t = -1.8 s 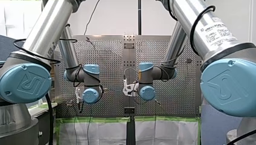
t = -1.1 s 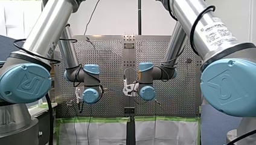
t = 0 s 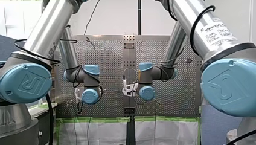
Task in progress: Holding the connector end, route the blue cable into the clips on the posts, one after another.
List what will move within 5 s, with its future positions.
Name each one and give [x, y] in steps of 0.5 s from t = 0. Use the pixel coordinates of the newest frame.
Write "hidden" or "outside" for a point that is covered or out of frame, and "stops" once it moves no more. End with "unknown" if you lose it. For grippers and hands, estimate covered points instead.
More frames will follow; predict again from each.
blue cable: [96, 101] [93, 105] [92, 102] [90, 97] [88, 91] [86, 85] [83, 81] [80, 78] [77, 75] [77, 75] [74, 73]
robot's left gripper: [100, 90] [98, 94] [98, 93] [95, 87] [94, 79] [92, 67] [86, 59] [84, 51] [83, 46] [82, 45] [80, 42]
robot's right gripper: [136, 86] [132, 99] [136, 96] [136, 80] [133, 63] [127, 57] [124, 52] [122, 47] [120, 42] [120, 41] [118, 38]

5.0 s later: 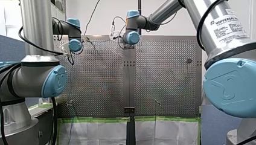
robot's left gripper: [80, 42] [80, 36] [80, 37] [80, 38] [80, 38] [81, 36] [81, 40] [80, 38] [81, 36] [82, 41] [83, 37]
robot's right gripper: [118, 38] [115, 35] [113, 33] [113, 38] [115, 38] stops

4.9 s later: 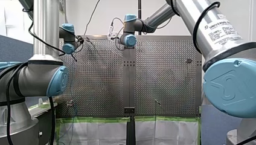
blue cable: [72, 72] [71, 72] [71, 73] [73, 73] [74, 73] [76, 73] [77, 73] [75, 73] [76, 73] [79, 73] [81, 73]
robot's left gripper: [83, 38] [82, 38] [81, 39] [82, 40] [83, 41] [81, 41] [83, 41] [79, 41] [82, 44] [81, 45] [83, 41]
robot's right gripper: [115, 38] [118, 38] [121, 41] [120, 43] [120, 43] [120, 43] [120, 43] stops

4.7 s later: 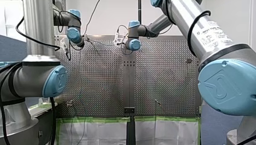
robot's left gripper: [82, 43] [82, 40] [87, 40] [89, 41] [87, 40] [86, 38] [85, 36] [85, 36] [89, 36] [92, 36] [93, 39]

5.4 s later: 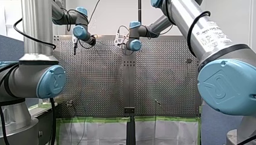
blue cable: [81, 75] [82, 74] [81, 74] [81, 75] [81, 75] [81, 75] [80, 75] [79, 76] [76, 75] [75, 72] [74, 69]
robot's left gripper: [95, 41] [97, 38] [99, 42] [99, 42] [98, 41] [98, 41] [100, 44] [105, 51] [108, 60] [112, 68] [113, 74]
robot's right gripper: [122, 45] [121, 45] [121, 45] [121, 45] [121, 45] [121, 46] [121, 49] [121, 59] [124, 67] [127, 77] [131, 83]

